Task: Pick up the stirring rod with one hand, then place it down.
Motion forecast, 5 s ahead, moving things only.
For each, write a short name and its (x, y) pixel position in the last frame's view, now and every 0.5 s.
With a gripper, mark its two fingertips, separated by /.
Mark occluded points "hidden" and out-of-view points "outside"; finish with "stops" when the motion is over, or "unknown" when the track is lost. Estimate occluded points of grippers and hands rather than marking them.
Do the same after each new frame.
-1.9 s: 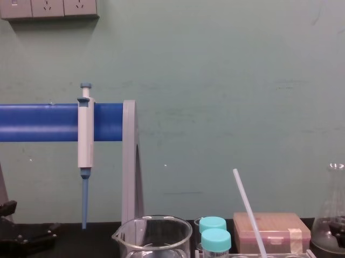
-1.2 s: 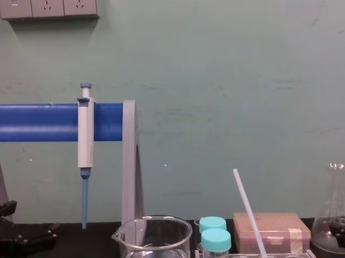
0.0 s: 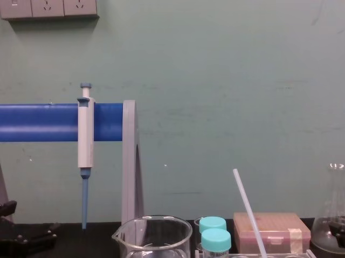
white translucent stirring rod: (258, 239) (258, 239) (258, 239) (258, 239) (258, 239) (258, 239) (258, 239) (259, 237) (255, 231) (256, 203) (273, 143)
right black gripper: (330, 227)/(343, 221) (330, 220)/(343, 218) (278, 174)/(313, 173) (238, 195)/(272, 191) (229, 201)/(259, 197) (229, 203)/(254, 200) (230, 205)/(247, 202) (235, 203)/(244, 201) (233, 197)/(238, 195) (236, 169)/(242, 167) (257, 110)/(263, 108)

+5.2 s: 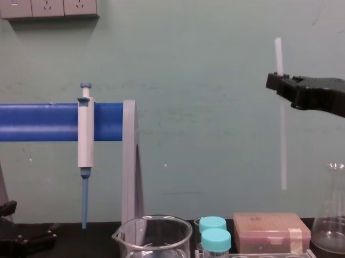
white translucent stirring rod: (281, 113) (282, 115) (282, 116) (282, 117) (280, 119) (279, 120) (280, 119) (280, 118) (281, 119) (280, 121) (279, 133)
right black gripper: (268, 81)/(273, 78) (268, 82)/(273, 79) (268, 83)/(273, 80) (267, 84)/(273, 81) (266, 85)/(271, 83) (264, 87)/(269, 84) (265, 85)/(270, 83) (266, 85)/(271, 82) (266, 86)/(271, 83) (265, 88)/(271, 85) (264, 99)/(269, 96)

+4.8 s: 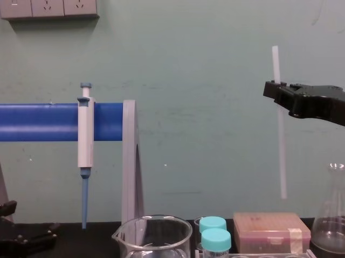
white translucent stirring rod: (280, 123) (277, 148) (274, 171) (268, 185) (264, 201) (261, 220) (261, 227) (261, 232) (253, 236) stops
right black gripper: (265, 89)/(270, 87) (263, 114)/(268, 111) (260, 136)/(266, 133) (253, 149)/(259, 145) (249, 164)/(255, 161) (245, 184)/(251, 181) (245, 193)/(253, 190) (246, 199)/(256, 196) (238, 200)/(257, 192) (249, 187)/(281, 178) (282, 209)/(309, 200)

